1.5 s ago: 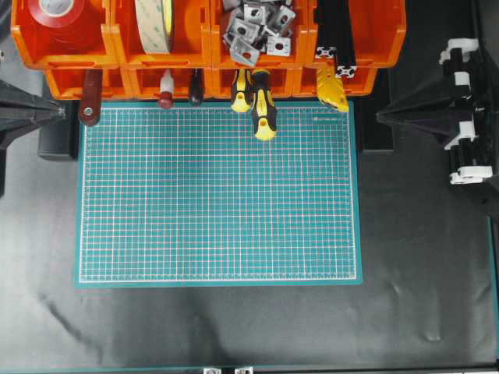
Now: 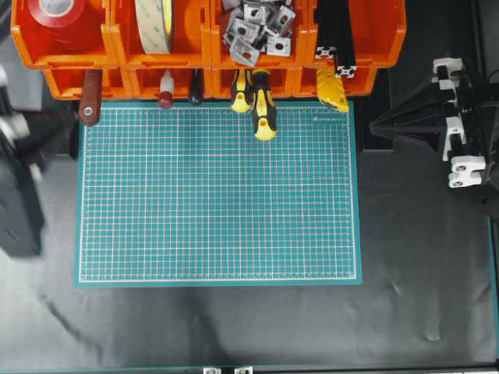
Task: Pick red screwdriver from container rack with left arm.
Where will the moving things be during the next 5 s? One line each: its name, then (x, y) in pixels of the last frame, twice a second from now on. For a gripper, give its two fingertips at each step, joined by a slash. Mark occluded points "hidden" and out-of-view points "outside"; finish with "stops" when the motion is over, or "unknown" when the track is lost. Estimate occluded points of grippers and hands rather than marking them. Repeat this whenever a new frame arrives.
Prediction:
wooden-handled putty knife: (94, 60) (94, 60) (94, 60) (94, 60) (95, 60) (97, 61) (99, 62) (102, 97) (101, 179) (154, 180) (208, 180)
robot's left gripper: (73, 111)/(75, 117) (83, 125)/(84, 130) (84, 122)/(87, 137) (86, 90)/(98, 144) (87, 82)/(99, 137) (88, 85)/(98, 129) (97, 101)/(102, 126) (72, 135)/(77, 154) (76, 214)/(77, 233) (207, 254)/(200, 267) (247, 207)/(239, 219)
robot's right gripper: (377, 130)/(377, 123) (378, 133)/(377, 125) (377, 134)/(377, 127) (378, 138)/(377, 130) (379, 139)/(378, 132) (379, 139)/(378, 132) (380, 144)/(379, 136) (380, 144)/(379, 137) (379, 144)/(378, 137) (386, 146)/(385, 139) (391, 148)/(390, 141)

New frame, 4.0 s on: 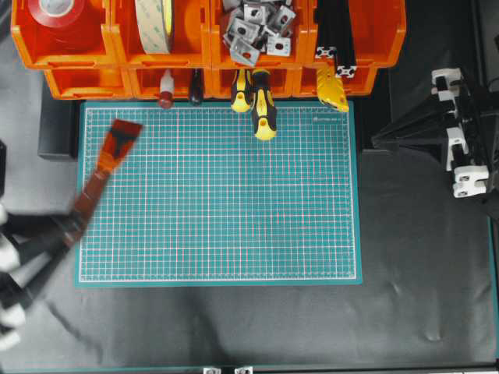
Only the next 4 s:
wooden-handled putty knife: (100, 179) (153, 180) (207, 180) (249, 180) (242, 179) (230, 184) (222, 198) stops
robot's left gripper: (74, 212)/(76, 231) (205, 255)/(199, 268) (247, 207)/(239, 219) (239, 201)/(231, 213) (232, 186)/(221, 205) (205, 179)/(199, 233) (178, 202)/(179, 258) (120, 155)/(121, 224) (11, 66)/(10, 138)
robot's right gripper: (380, 144)/(379, 136) (386, 146)/(385, 139) (391, 148)/(390, 140) (392, 147)/(390, 140) (396, 152)/(395, 145) (396, 152)/(396, 145) (396, 152)/(396, 145) (397, 143)/(396, 136) (398, 137)/(396, 129)

